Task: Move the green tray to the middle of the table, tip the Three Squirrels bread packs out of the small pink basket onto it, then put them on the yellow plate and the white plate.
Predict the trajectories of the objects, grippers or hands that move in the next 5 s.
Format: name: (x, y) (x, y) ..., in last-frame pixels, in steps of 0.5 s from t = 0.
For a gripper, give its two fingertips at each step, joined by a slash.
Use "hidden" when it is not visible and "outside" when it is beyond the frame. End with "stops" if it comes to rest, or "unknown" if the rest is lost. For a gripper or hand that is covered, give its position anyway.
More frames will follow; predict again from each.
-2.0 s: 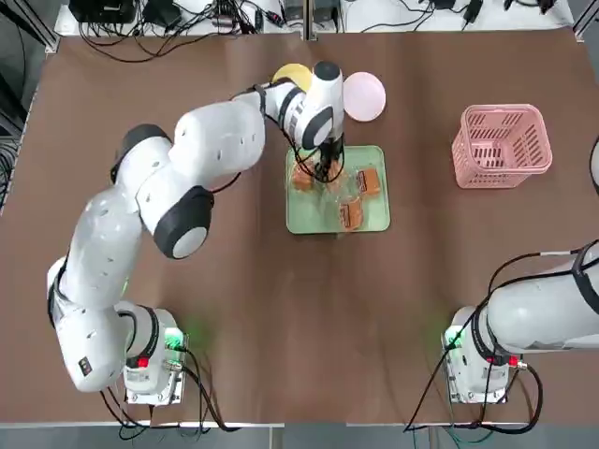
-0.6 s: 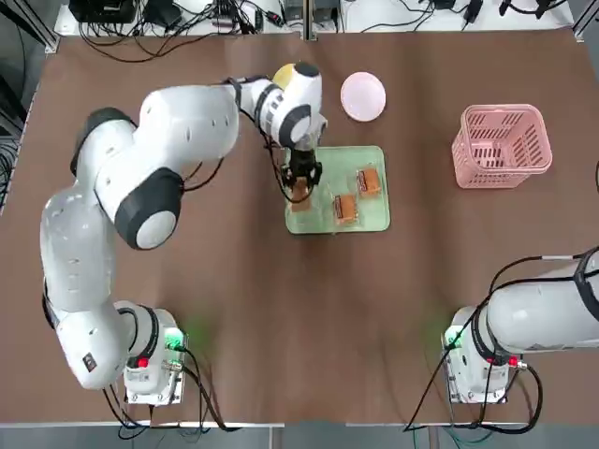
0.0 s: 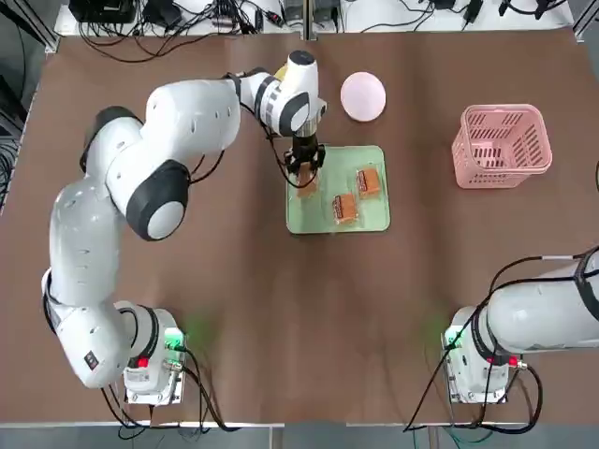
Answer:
wrapped orange bread pack: (306, 181) (309, 177) (310, 199) stops
left gripper: (296, 171)/(314, 169) (299, 168)/(317, 166) (299, 190)/(318, 188) (294, 186)/(323, 183) (303, 163)/(335, 152) (315, 167)/(348, 158) (328, 172)/(360, 163) (337, 174)/(369, 165) (342, 171)/(372, 162) (347, 173)/(375, 166) (352, 182)/(380, 181)

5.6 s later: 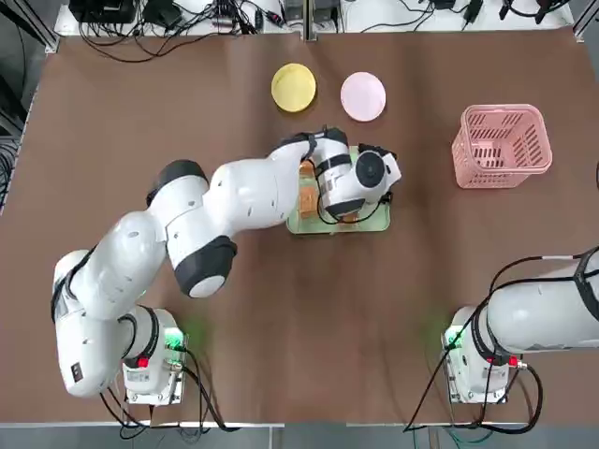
left gripper: (359, 194)/(387, 197) (359, 190)/(382, 193) (358, 186)/(378, 190) (356, 182)/(375, 186) (354, 176)/(373, 179) (352, 170)/(371, 173) (351, 163)/(372, 165) (349, 155)/(376, 155) (344, 159)/(372, 160) (339, 181)/(367, 185) (337, 195)/(363, 201)

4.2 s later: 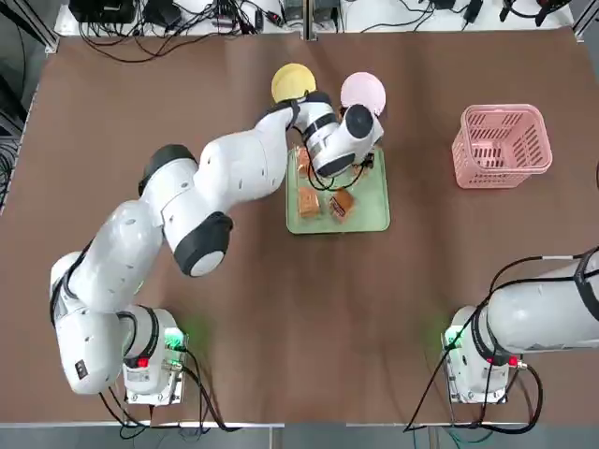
wrapped orange bread pack: (343, 204) (343, 204) (343, 203) (344, 202) (347, 201) (350, 202) (351, 203) (352, 203) (352, 204) (353, 203) (356, 199)
left gripper: (342, 165)/(369, 166) (337, 192)/(365, 198) (336, 196)/(362, 204) (337, 198)/(361, 205) (340, 195)/(365, 202) (347, 183)/(374, 187) (344, 187)/(368, 193) (340, 196)/(359, 204) (337, 201)/(352, 210) (339, 198)/(352, 206) (344, 191)/(356, 198)

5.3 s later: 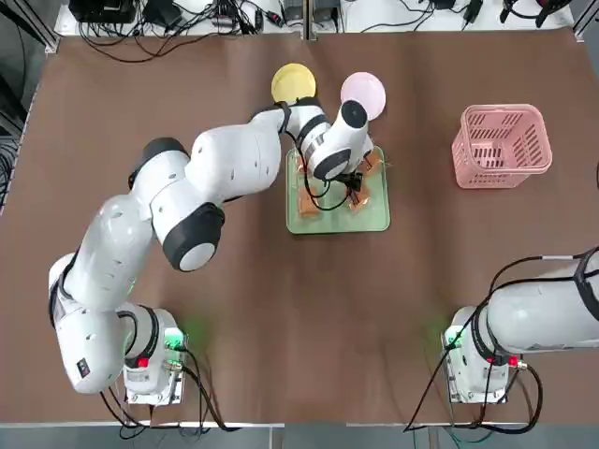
wrapped orange bread pack: (358, 195) (357, 193) (350, 185) (346, 183) (353, 193) (361, 203) stops
left gripper: (347, 185)/(358, 191) (346, 183)/(357, 188) (338, 175)/(349, 180) (335, 172)/(347, 177) (343, 185)/(355, 190) (350, 202)/(364, 208) (351, 195)/(373, 201) (348, 169)/(373, 176) (283, 102)/(314, 106) (220, 42)/(255, 45) outside
right gripper: (503, 22)/(539, 27) (503, 22)/(540, 27) (504, 22)/(540, 27) (504, 22)/(540, 27) (504, 22)/(540, 27) (504, 22)/(540, 27) (504, 22)/(540, 27) (504, 22)/(540, 27) (504, 22)/(540, 27) (497, 21)/(532, 26) (461, 37)/(492, 38)

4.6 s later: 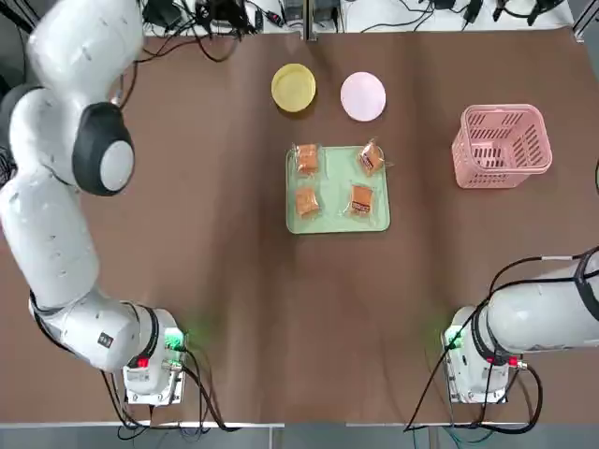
wrapped orange bread pack: (361, 200) (361, 200) (361, 200) (361, 200) (361, 200) (361, 200) (361, 202) (360, 203) (360, 203) (360, 200) (361, 181)
left gripper: (208, 31)/(243, 34) outside outside (194, 54)/(225, 60) (232, 87)/(262, 90) (279, 128)/(308, 127) (289, 140)/(317, 138) (295, 148)/(322, 145) (295, 151)/(320, 149) (299, 155)/(319, 154) (293, 141)/(313, 140)
right gripper: (495, 21)/(530, 25) (452, 41)/(482, 41) (411, 84)/(436, 86) (370, 133)/(391, 139) (358, 157)/(378, 164) (353, 175)/(373, 181) (351, 184)/(372, 190) (351, 191)/(371, 195) (352, 191)/(369, 195) (354, 188)/(367, 192) (356, 168)/(369, 172)

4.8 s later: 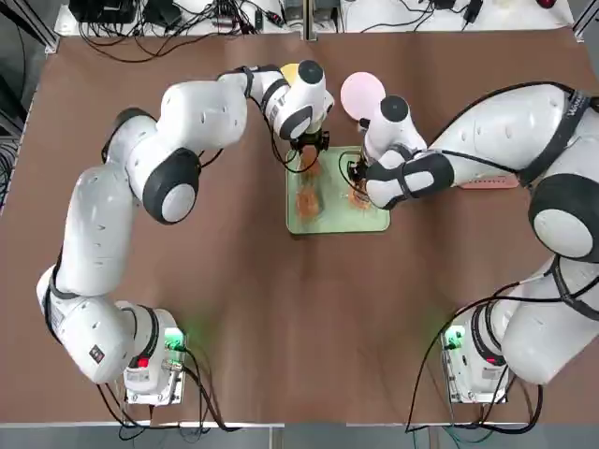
wrapped orange bread pack: (310, 162) (294, 131) (279, 101) (281, 95) (283, 90) (285, 84) (289, 86) (293, 88) hidden hidden (294, 89)
wrapped orange bread pack: (359, 195) (363, 161) (366, 128) (365, 115) (364, 102) (363, 89) stops
left gripper: (299, 153)/(319, 152) (284, 122)/(304, 122) (268, 91)/(288, 92) (270, 86)/(290, 86) (273, 81)/(291, 80) (275, 76)/(293, 75) (279, 75)/(298, 74) (282, 74)/(304, 72) (282, 102)/(308, 100) (281, 137)/(310, 134) (287, 168)/(319, 165)
right gripper: (354, 182)/(367, 186) (358, 147)/(372, 151) (363, 111)/(376, 116) (361, 99)/(374, 103) (359, 86)/(373, 90) (357, 74)/(371, 77) (354, 76)/(372, 78) (351, 77)/(373, 80) (352, 97)/(376, 100) (355, 121)/(379, 124) (357, 147)/(381, 151)

